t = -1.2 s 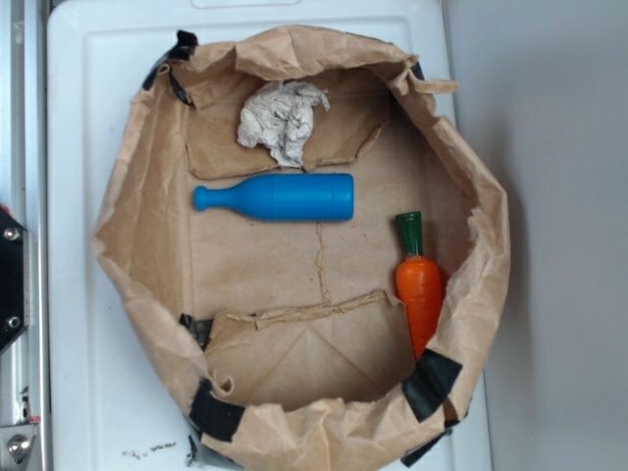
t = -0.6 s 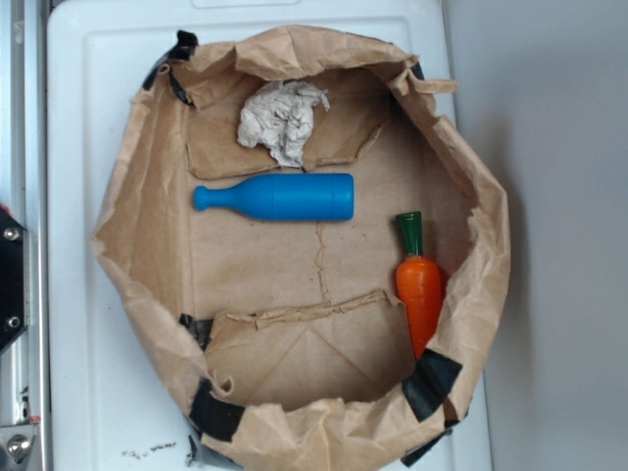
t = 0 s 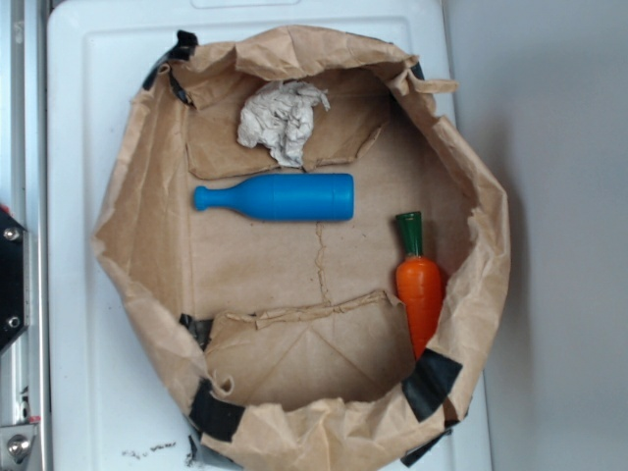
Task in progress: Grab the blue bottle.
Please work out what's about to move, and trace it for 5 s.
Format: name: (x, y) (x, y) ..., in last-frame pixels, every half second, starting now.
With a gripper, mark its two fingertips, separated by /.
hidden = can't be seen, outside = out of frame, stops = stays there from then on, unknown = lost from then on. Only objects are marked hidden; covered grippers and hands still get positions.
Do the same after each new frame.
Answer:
blue plastic bottle: (279, 197) (279, 197) (279, 197) (279, 197) (279, 197) hidden hidden (279, 197) (278, 216) (270, 230) (280, 220)
black robot gripper: outside outside (47, 214)/(57, 340) (162, 178)/(166, 290) (241, 170)/(243, 276) (268, 196)/(271, 309) (285, 184)/(286, 292) (285, 155)/(283, 249) (298, 187)/(296, 255) (280, 203)/(283, 256) (288, 191)/(292, 247)

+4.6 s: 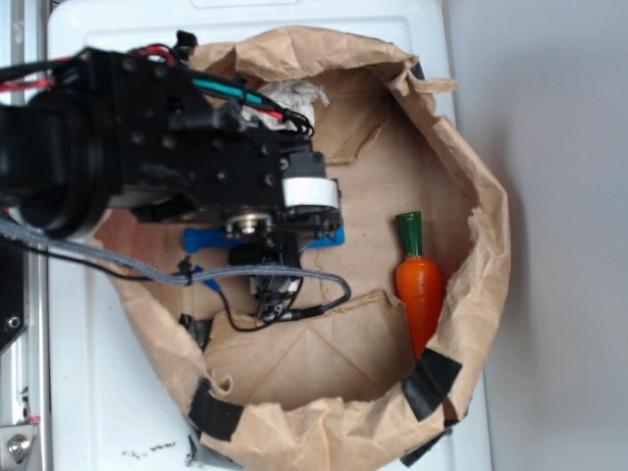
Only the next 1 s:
blue plastic bottle: (268, 229) (283, 218) (291, 208)
black robot gripper: (273, 201)/(278, 254) (292, 189)/(295, 245) (304, 176)/(310, 236)

